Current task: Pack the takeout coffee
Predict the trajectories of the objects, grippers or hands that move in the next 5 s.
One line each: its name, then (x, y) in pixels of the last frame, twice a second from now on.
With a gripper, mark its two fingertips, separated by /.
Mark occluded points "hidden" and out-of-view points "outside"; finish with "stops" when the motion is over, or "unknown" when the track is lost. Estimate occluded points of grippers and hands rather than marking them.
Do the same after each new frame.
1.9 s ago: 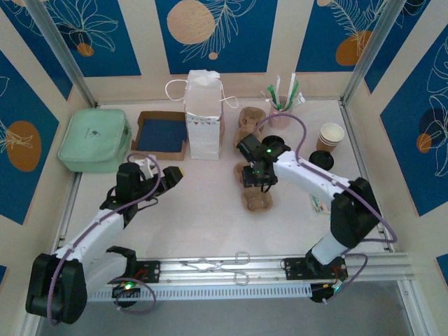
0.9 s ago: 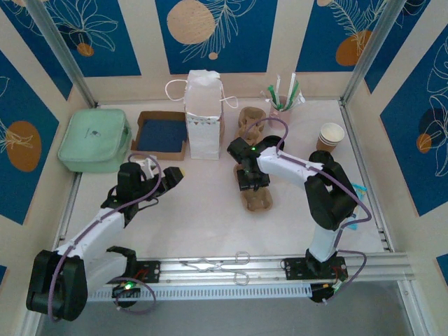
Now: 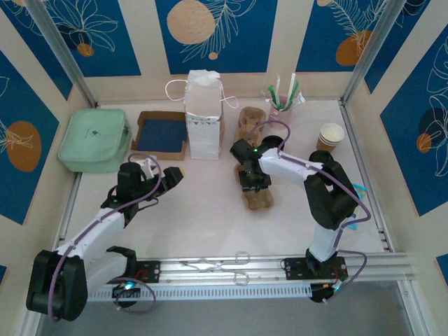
brown pulp cup carrier: (253, 187) (254, 187) (257, 179) (262, 176) (265, 176) (268, 176) (270, 177) (272, 177) (277, 173) (284, 169) (288, 166)
white paper bag: (204, 116) (204, 116) (204, 116) (204, 116) (204, 116) (204, 116) (205, 117) (203, 121) (211, 135) (217, 146) (221, 157)
robot's left gripper: (172, 180)/(183, 172) (172, 180)/(183, 172) (171, 177)/(182, 169) (166, 141)/(179, 135) (169, 100)/(183, 97) (177, 99)/(189, 97) (185, 102)/(189, 102) (184, 103)/(186, 103) (189, 126)/(190, 126) (196, 136)/(197, 136) (194, 149)/(195, 149)
robot's right gripper: (250, 188)/(260, 186) (252, 188)/(259, 186) (255, 181)/(262, 180) (259, 178)/(267, 177) (264, 176)/(271, 176) (266, 178)/(272, 178) (267, 179)/(274, 178) (269, 180)/(275, 180) (275, 175)/(282, 175) (283, 170)/(289, 170) (286, 167)/(293, 167)

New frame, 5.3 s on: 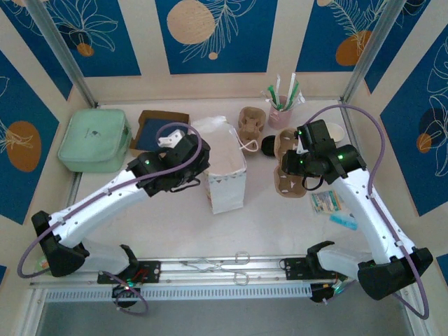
brown pulp cup carrier: (290, 163) (289, 154) (287, 146) (273, 129) (246, 126) (226, 131) (224, 133) (222, 139) (220, 144) (220, 145) (221, 150)
robot's left gripper: (199, 160)/(199, 159) (196, 169)/(211, 160) (186, 152)/(206, 146) (179, 130)/(198, 126) (185, 133)/(201, 131) (185, 137)/(198, 135) (184, 141)/(197, 138) stops
robot's right gripper: (288, 164)/(294, 165) (289, 162)/(295, 163) (288, 151)/(295, 152) (271, 131)/(278, 131) (236, 122)/(243, 121) (223, 133)/(230, 132) (221, 138)/(228, 136) (220, 142)/(226, 140) (220, 147)/(225, 145) (218, 145)/(224, 143) (220, 151)/(225, 149)

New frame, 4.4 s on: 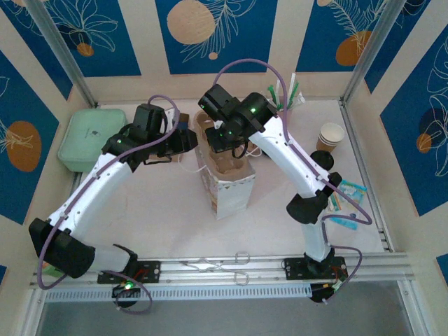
brown pulp cup carrier: (220, 144) (221, 149) (221, 153) (221, 157) (221, 160) (222, 164) (225, 167) (226, 168) (228, 172) (227, 175) (227, 177)
white paper bag: (226, 171) (226, 172) (225, 172) (225, 174) (224, 176) (224, 178) (225, 181) (226, 181) (226, 184) stops
robot's right gripper: (218, 145)/(223, 143) (220, 151)/(225, 149) (220, 155)/(225, 153) (222, 158)/(227, 156) (222, 161)/(227, 159) (221, 166)/(226, 164) (224, 169)/(229, 167) (224, 171)/(229, 169) (225, 176)/(230, 174) (225, 179)/(230, 176) (226, 181)/(230, 179)

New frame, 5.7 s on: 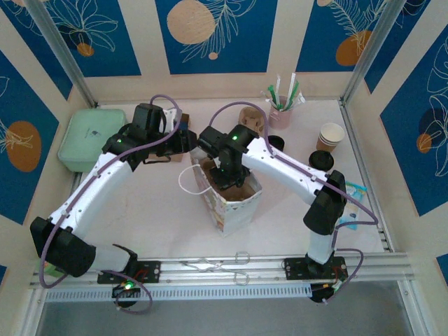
brown pulp cup carrier: (227, 180) (227, 183) (227, 186) (228, 188) (229, 189) (228, 190) (227, 191) stops
robot's left gripper: (188, 142)/(197, 141) (191, 145)/(200, 144) (192, 145)/(200, 144) (191, 145)/(200, 144) (191, 144)/(200, 143) (190, 145)/(199, 144) (190, 145)/(199, 144) (188, 151)/(199, 150) (191, 154)/(199, 154) (195, 155)/(196, 155) (196, 154)/(196, 154)
robot's right gripper: (227, 186)/(231, 183) (223, 189)/(228, 187) (225, 193)/(229, 191) (226, 197)/(230, 195) (226, 199)/(231, 197) (227, 201)/(231, 199) stops

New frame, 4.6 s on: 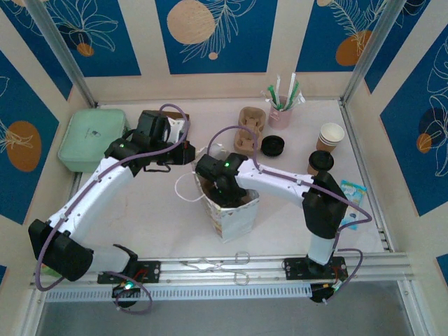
brown pulp cup carrier: (225, 190) (225, 192) (225, 195) (225, 197) (225, 197) (224, 197) (222, 196) (221, 195) (220, 194) (216, 187) (211, 168)
white paper bag: (225, 194) (226, 193) (225, 193) (225, 193) (225, 193) (224, 193) (223, 191) (223, 188) (222, 186) (221, 179) (216, 174)
robot's left gripper: (195, 154)/(196, 154) (196, 154)/(196, 154) (195, 154)/(196, 154) (195, 154)/(195, 154) (195, 154)/(195, 154) (194, 153)/(195, 153) (194, 152)/(194, 152) (193, 152)/(194, 152) (193, 150)/(194, 150) (192, 144)/(193, 144) (192, 140)/(192, 140)
robot's right gripper: (226, 203)/(230, 200) (227, 206)/(231, 204) (226, 209)/(230, 207) (226, 211)/(230, 209) (224, 212)/(231, 209) (221, 214)/(236, 206) (218, 212)/(238, 202) (212, 202)/(236, 191) (204, 180)/(230, 169) (225, 150)/(253, 141) (231, 164)/(241, 160)

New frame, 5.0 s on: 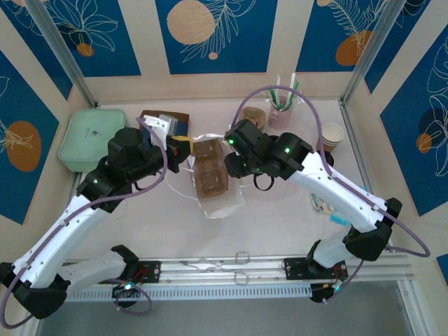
brown pulp cup carrier: (211, 168) (213, 166) (213, 155) (214, 157) (239, 172) (240, 177) (238, 181) (233, 184) stops
white paper bag: (216, 174) (216, 174) (215, 167) (216, 166) (232, 168) (237, 168) (238, 169) (233, 171) stops
robot's left gripper: (192, 140)/(192, 140) (190, 138)/(191, 138) (190, 141)/(191, 141) (196, 134)/(196, 135) (207, 132)/(208, 132) (208, 133)/(215, 134) (200, 126)/(215, 128) (199, 131)/(214, 133) (199, 132)/(214, 135) (199, 136)/(213, 139) (197, 136)/(212, 139)
robot's right gripper: (231, 164)/(241, 161) (233, 167)/(234, 167) (237, 161)/(238, 161) (236, 157)/(237, 156) (247, 162)/(247, 162) (251, 162)/(252, 162) (250, 161)/(254, 161) (248, 148)/(262, 149) (249, 140)/(265, 137) (253, 130)/(260, 127) (256, 128)/(256, 128)

